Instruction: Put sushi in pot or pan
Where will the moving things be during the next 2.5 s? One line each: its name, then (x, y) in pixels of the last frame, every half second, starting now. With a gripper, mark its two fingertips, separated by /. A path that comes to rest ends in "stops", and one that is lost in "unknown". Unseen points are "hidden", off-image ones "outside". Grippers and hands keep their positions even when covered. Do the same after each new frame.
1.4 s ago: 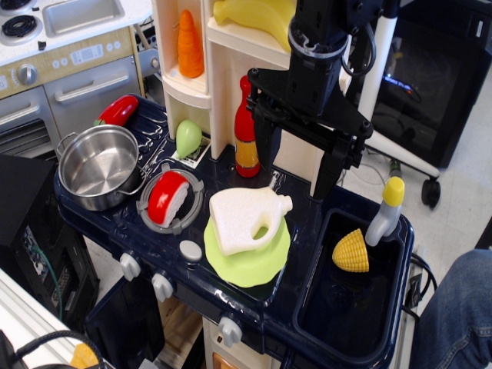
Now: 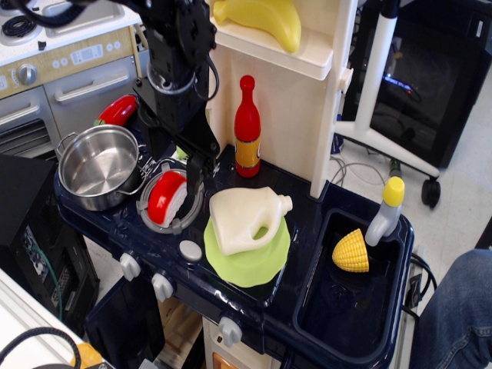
red and white sushi: (168, 198) (167, 198) (162, 198) (140, 165) (115, 144) (104, 164)
black gripper: (155, 159)/(193, 194) (146, 182)/(179, 210) (141, 198)/(168, 221) (121, 166)/(145, 186) (93, 146)/(113, 166) (81, 136)/(105, 161)

